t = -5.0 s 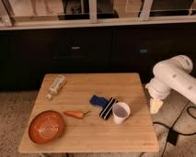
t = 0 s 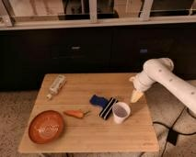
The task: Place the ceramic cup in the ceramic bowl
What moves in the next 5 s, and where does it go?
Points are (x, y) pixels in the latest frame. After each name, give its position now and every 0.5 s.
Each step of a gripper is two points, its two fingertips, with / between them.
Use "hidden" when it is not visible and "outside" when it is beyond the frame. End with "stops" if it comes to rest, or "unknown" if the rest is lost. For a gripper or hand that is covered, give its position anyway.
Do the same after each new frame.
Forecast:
robot's right gripper: (131, 102)/(128, 84) (129, 102)/(127, 84) (128, 101)/(127, 83) (127, 101)/(127, 83) (126, 97)/(126, 86) (126, 99)/(126, 85) (127, 100)/(127, 84) (126, 101)/(127, 83) (125, 99)/(126, 86) (126, 101)/(127, 85) (126, 102)/(127, 85)

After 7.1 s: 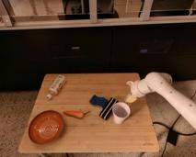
robot's right gripper: (124, 104)/(125, 86) (125, 103)/(126, 84) (125, 107)/(126, 87) (126, 110)/(126, 90) (124, 113)/(123, 92) (119, 113)/(117, 93) (117, 111)/(115, 96) (115, 103)/(115, 98) (113, 103)/(112, 96) (117, 111)/(112, 91) (121, 114)/(115, 94)

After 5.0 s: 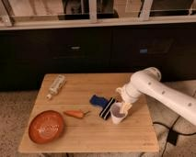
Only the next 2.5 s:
white cup: (119, 113) (119, 113) (119, 112) (119, 110) (116, 108) (112, 105)
blue sock with striped cuff: (104, 106) (104, 106) (104, 106) (104, 106) (102, 105) (100, 104)
robot's right gripper: (121, 114)/(115, 94) (119, 116)/(115, 98) (116, 108)/(116, 102) (116, 105)/(116, 104) (111, 102)/(111, 101) (106, 100)/(106, 99)

